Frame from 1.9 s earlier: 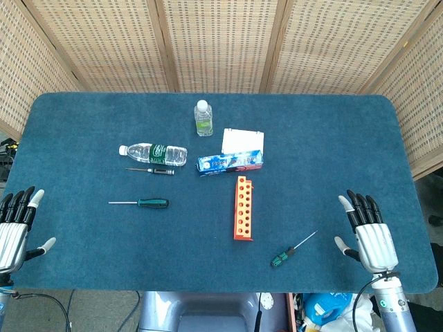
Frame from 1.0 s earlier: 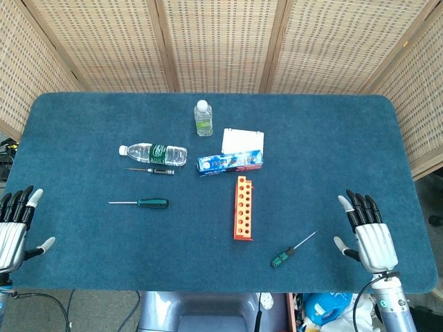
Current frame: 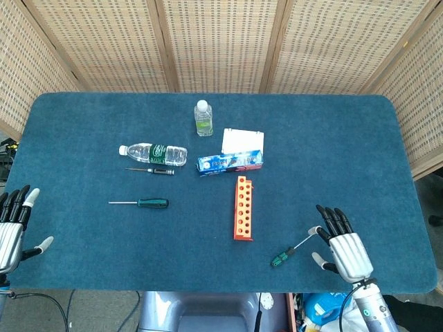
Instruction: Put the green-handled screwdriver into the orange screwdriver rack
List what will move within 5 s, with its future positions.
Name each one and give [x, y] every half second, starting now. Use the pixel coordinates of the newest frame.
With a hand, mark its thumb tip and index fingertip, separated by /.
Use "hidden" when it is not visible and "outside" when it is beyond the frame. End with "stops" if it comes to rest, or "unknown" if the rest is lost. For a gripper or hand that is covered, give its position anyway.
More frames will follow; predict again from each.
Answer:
green and black handled screwdriver: [292, 250] [292, 250] [292, 250] [292, 250] [292, 250] [292, 250] [292, 250] [293, 253] [290, 247] [289, 231] [288, 212]
right robot hand: [314, 254]/[309, 233] [301, 261]/[297, 246] [290, 267]/[285, 252] [285, 266]/[280, 251] [283, 266]/[278, 252] [282, 266]/[276, 252] [282, 267]/[277, 253] [282, 268]/[279, 256] [280, 258]/[279, 246] [279, 239]/[282, 227] [280, 218]/[287, 206]

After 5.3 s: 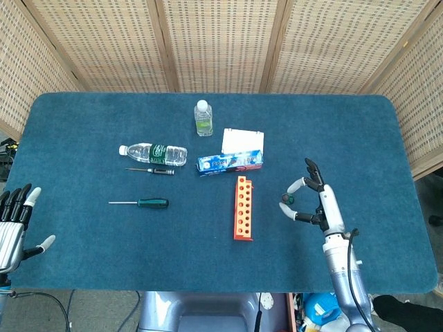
green and black handled screwdriver: [288, 200] [278, 194] [268, 194] [257, 193] [248, 191] [243, 189] [243, 188] [246, 190] [246, 188] [249, 188] [251, 189]
right robot hand: [281, 204]/[289, 192] [272, 197]/[280, 186] [262, 196]/[271, 185] [252, 194]/[261, 184] [244, 193]/[252, 182] [240, 190]/[248, 179] [240, 188]/[247, 177] [242, 189]/[250, 178] [242, 188]/[250, 177] [246, 186]/[254, 176] [247, 188]/[256, 178]

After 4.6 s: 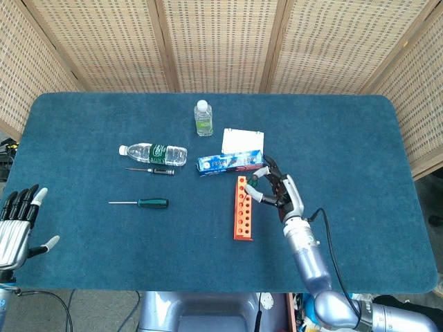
green and black handled screwdriver: [250, 187] [251, 189] [249, 196] [246, 204] [245, 207] [246, 206] [246, 206] [246, 208] [244, 210] [240, 210] [239, 209]
right robot hand: [246, 186]/[255, 176] [247, 189]/[256, 179] [247, 196]/[254, 186] [245, 203]/[251, 194] [244, 205]/[249, 193] [245, 206]/[248, 191] [249, 208]/[251, 191] [245, 216]/[246, 199] [242, 222]/[241, 204] [237, 224]/[237, 205] [240, 221]/[240, 201]

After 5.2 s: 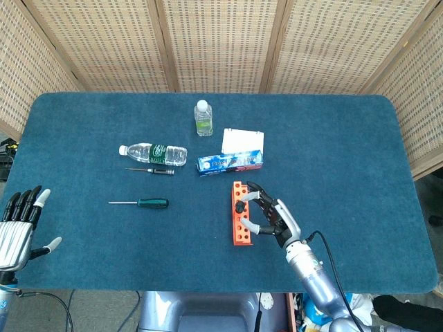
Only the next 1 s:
right robot hand: [242, 219]/[242, 199] [265, 221]/[266, 199] [319, 232]/[320, 195]

